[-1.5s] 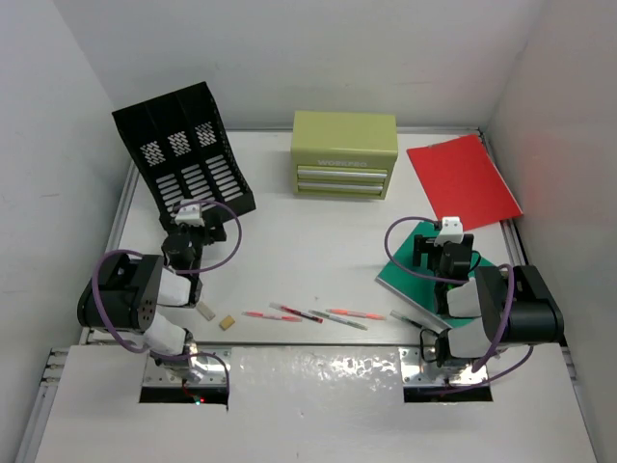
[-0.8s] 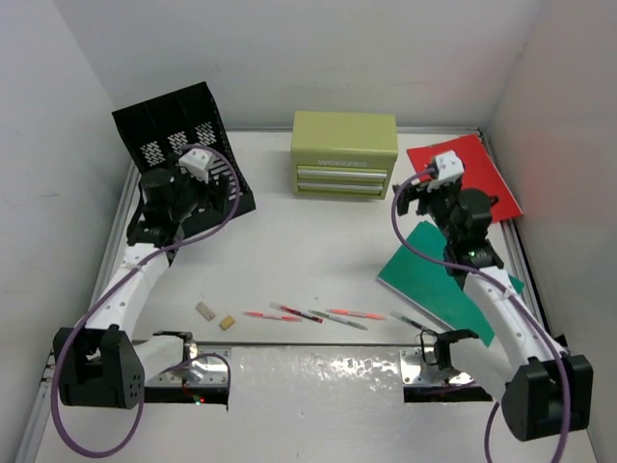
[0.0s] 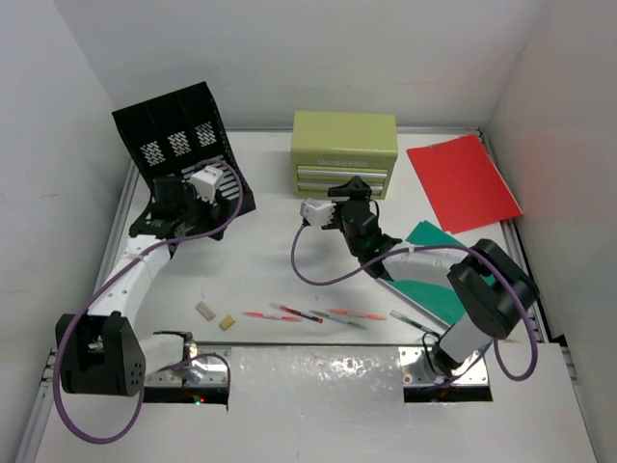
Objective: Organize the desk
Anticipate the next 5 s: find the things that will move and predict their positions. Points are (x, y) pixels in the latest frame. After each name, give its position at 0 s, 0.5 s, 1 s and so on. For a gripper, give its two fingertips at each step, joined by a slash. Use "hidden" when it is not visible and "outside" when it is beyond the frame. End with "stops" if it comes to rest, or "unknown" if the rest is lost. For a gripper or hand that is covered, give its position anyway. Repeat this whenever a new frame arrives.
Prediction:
top drawer of green toolbox: (342, 173) (342, 173) (342, 173) (342, 173) (342, 173) (342, 173) (342, 173) (342, 178) (342, 190) stops
robot's left gripper: (198, 211)/(227, 224) (199, 213)/(227, 226) (200, 216)/(228, 228) (199, 216)/(228, 228) (199, 216)/(227, 228) (199, 216)/(227, 228) (199, 216)/(227, 228) (199, 216)/(227, 228) (199, 216)/(227, 228) (200, 217)/(228, 230) (197, 222)/(225, 238)
robot's right gripper: (349, 197)/(355, 177) (344, 194)/(344, 176) (339, 192)/(338, 174) (338, 189)/(337, 171) (341, 186)/(339, 169) (341, 182)/(340, 168) (340, 171)/(340, 169) (339, 183)/(339, 181) (339, 203)/(339, 200) (327, 219)/(339, 189) (355, 298)/(376, 273)

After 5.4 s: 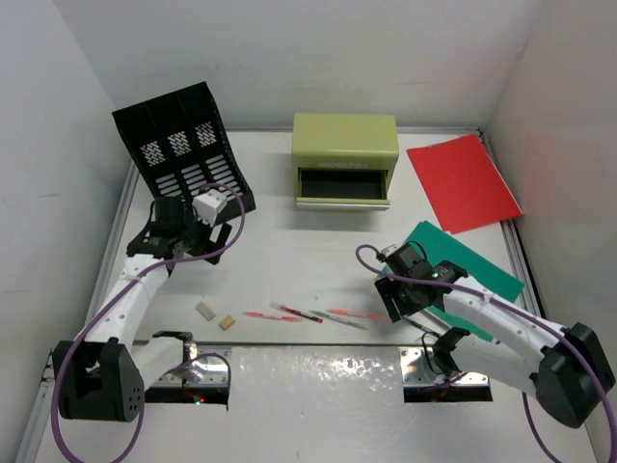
clear pen with dark green grip: (415, 324) (415, 324) (416, 325) (409, 322) (395, 285) hidden hidden hidden (332, 189) stops
robot's left gripper: (197, 233)/(224, 249) (197, 232)/(224, 247) (195, 229)/(224, 245) (195, 228)/(223, 245) (195, 229)/(223, 246) (195, 230)/(223, 246) (191, 232)/(220, 247) (191, 233)/(219, 248) (247, 261)/(254, 282) (261, 309)/(259, 331) (262, 307)/(261, 324)
robot's right gripper: (390, 315)/(409, 306) (394, 318)/(406, 312) (397, 323)/(406, 318) (399, 304)/(399, 304) (398, 289)/(398, 289) (360, 226)/(361, 225) (312, 184)/(312, 184) (314, 188)/(315, 170) (341, 190)/(363, 168) (356, 226)/(379, 208) (357, 229)/(380, 212)

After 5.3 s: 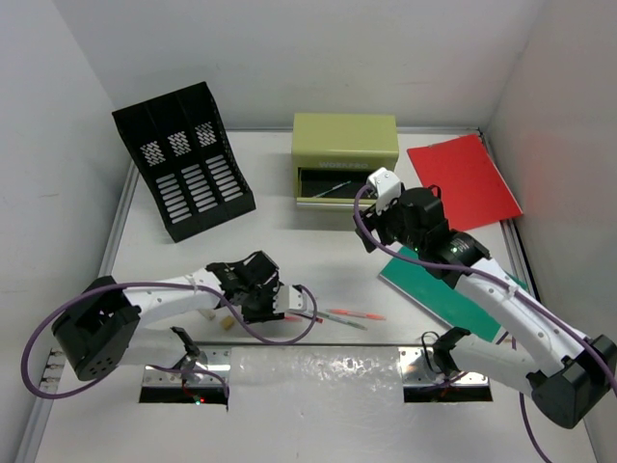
pink highlighter pen: (272, 316) hidden hidden hidden hidden hidden hidden hidden (333, 180) stops
robot's left gripper: (265, 309)/(264, 321) (266, 313)/(266, 316) (262, 312)/(262, 315) (259, 314)/(259, 317) (269, 305)/(269, 308) (303, 230)/(303, 234) (330, 181)/(331, 184) (329, 167)/(333, 184) (299, 148)/(315, 170) (227, 190)/(248, 206) (210, 198)/(232, 211)
robot's right gripper: (357, 228)/(381, 210) (358, 226)/(382, 208) (352, 233)/(376, 214) (341, 264)/(359, 246) (349, 248)/(371, 234) (400, 219)/(430, 215) (410, 228)/(441, 225) (407, 233)/(438, 226) (382, 257)/(400, 248) (357, 307)/(363, 293) (358, 314)/(363, 300)

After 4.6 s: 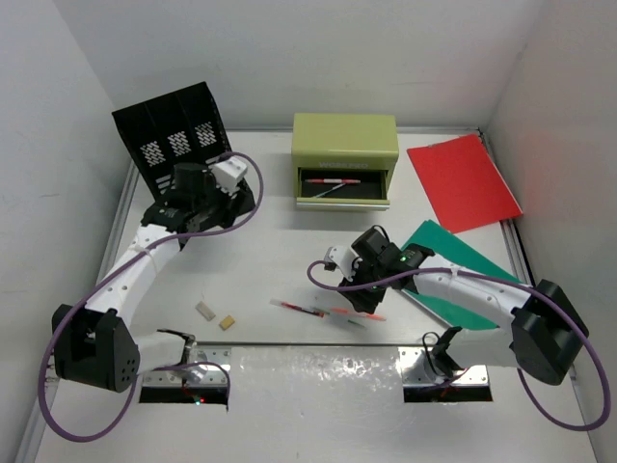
orange highlighter pen: (357, 313) (357, 313) (358, 311) (359, 301) (358, 282) hidden hidden hidden hidden hidden hidden
robot's left gripper: (217, 198)/(239, 212) (210, 198)/(232, 212) (210, 197)/(232, 211) (210, 197)/(232, 211) (209, 197)/(231, 210) (210, 198)/(232, 212) (211, 201)/(232, 215) (235, 220)/(249, 240) (256, 237)/(265, 261) (219, 231)/(237, 248) (215, 238)/(234, 254)
robot's right gripper: (356, 308)/(362, 294) (358, 314)/(363, 301) (358, 314)/(364, 302) (362, 297)/(363, 296) (361, 281)/(362, 281) (344, 200)/(344, 200) (346, 184)/(346, 177) (349, 183)/(363, 153) (349, 278)/(367, 254) (342, 324)/(354, 304) (349, 305)/(349, 305)

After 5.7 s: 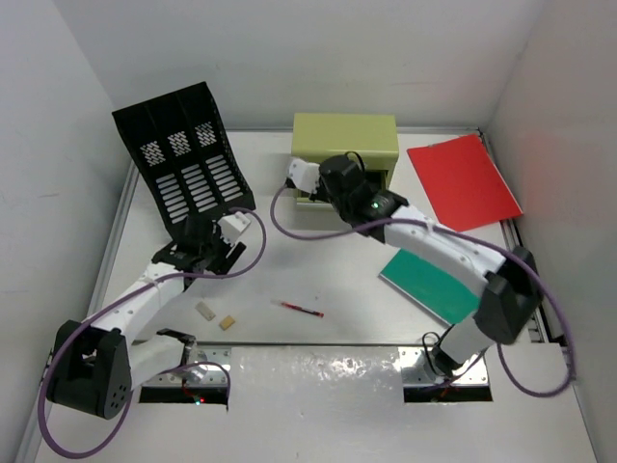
top drawer of green toolbox: (342, 190) (342, 190) (342, 190) (342, 190) (342, 190) (342, 190) (342, 190) (342, 190) (342, 190) (342, 186) (342, 177)
red pen with clear cap: (297, 308) (297, 308) (297, 308) (297, 308) hidden hidden hidden (335, 195) hidden hidden hidden
robot's right gripper: (338, 175)/(338, 175) (342, 185)/(347, 161) (293, 276)/(300, 240) (292, 318)/(299, 292) (309, 303)/(309, 303) (336, 192)/(337, 192) (340, 182)/(340, 180) (339, 173)/(341, 162) (323, 225)/(323, 225) (336, 212)/(336, 211) (345, 190)/(345, 190)

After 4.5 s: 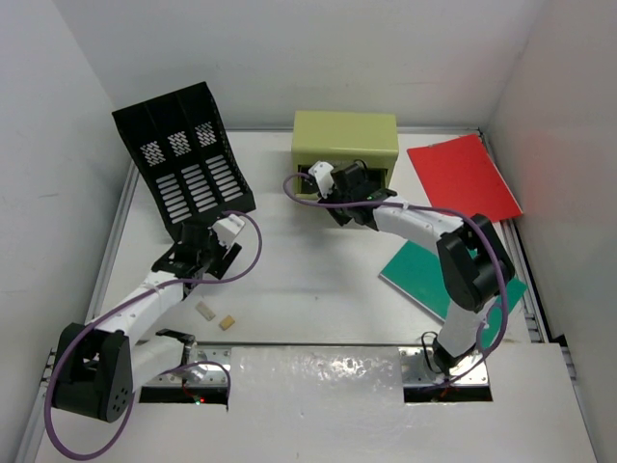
top drawer of green toolbox: (342, 186) (342, 177) stops
robot's right gripper: (336, 211)/(336, 211) (345, 190)/(345, 189) (344, 187)/(344, 187) (345, 182)/(345, 182) (346, 182)/(346, 182) (347, 182)/(347, 182) (345, 197)/(348, 192) (334, 211)/(337, 193) (335, 200)/(337, 184) stops

